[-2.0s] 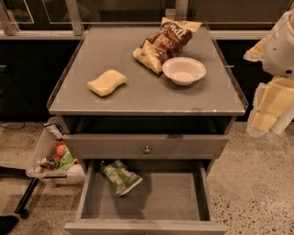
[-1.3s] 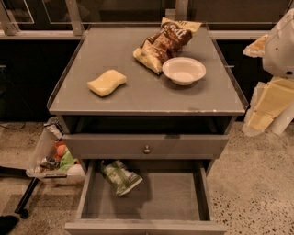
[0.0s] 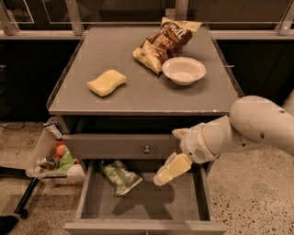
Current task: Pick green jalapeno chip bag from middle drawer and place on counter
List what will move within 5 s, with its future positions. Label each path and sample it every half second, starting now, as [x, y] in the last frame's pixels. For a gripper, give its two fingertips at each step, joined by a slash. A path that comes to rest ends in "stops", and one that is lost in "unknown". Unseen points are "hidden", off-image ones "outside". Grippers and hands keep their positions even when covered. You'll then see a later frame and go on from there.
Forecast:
robot gripper: [173, 132]/[157, 182] [169, 155]/[148, 206] [161, 181]/[138, 227] [155, 192]/[130, 233] [150, 189]/[121, 231] [149, 174]/[122, 212] [147, 169]/[122, 206] [148, 166]/[124, 201] [148, 163]/[125, 196] [146, 167]/[120, 199] [140, 169]/[112, 199]

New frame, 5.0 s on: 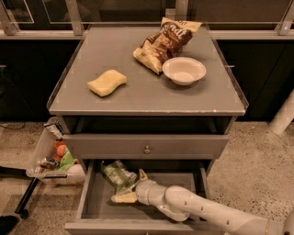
green jalapeno chip bag: [120, 177] [120, 177] [119, 177] [113, 180] [111, 181] [110, 180] [111, 179] [123, 184] [134, 182] [145, 181] [176, 175]
robot gripper: [140, 169]/[112, 199] [135, 168]/[107, 199] [131, 165]/[103, 196] [122, 169]/[103, 190] [118, 171]/[106, 186] [118, 172]/[108, 184] [119, 173]/[111, 184] [133, 178]/[125, 188] [144, 176]/[136, 187] [154, 174]/[147, 185] [185, 167]/[179, 178]

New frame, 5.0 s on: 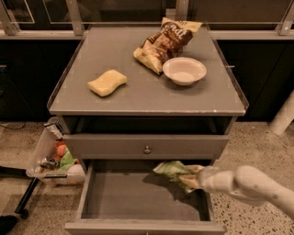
green jalapeno chip bag: [176, 175] [205, 179] [204, 181] [210, 177] [216, 172] [220, 168] [223, 164] [200, 124] [180, 103] [160, 93] [158, 85]
robot gripper: [185, 167]/[179, 178] [216, 175]/[209, 185] [216, 177]/[208, 186] [223, 172]/[215, 184] [230, 167]/[223, 181] [236, 162]/[228, 178] [237, 156]/[231, 173] [214, 111]/[211, 132] [193, 88]/[190, 110] [172, 75]/[170, 98] [169, 68]/[167, 90]

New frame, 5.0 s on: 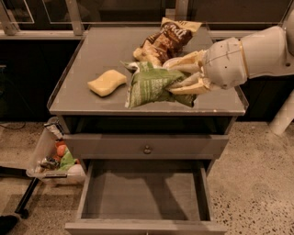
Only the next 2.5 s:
green jalapeno chip bag: [158, 85] [164, 80] [166, 75] [164, 76] [162, 77] [161, 78]
white paper bowl: [184, 71] [184, 70] [185, 68] [186, 65] [187, 61] [188, 58]
robot gripper: [169, 68]/[167, 90] [172, 64]/[171, 83] [171, 61]/[171, 77] [168, 61]/[170, 81] [165, 61]/[168, 85] [163, 61]/[167, 87]

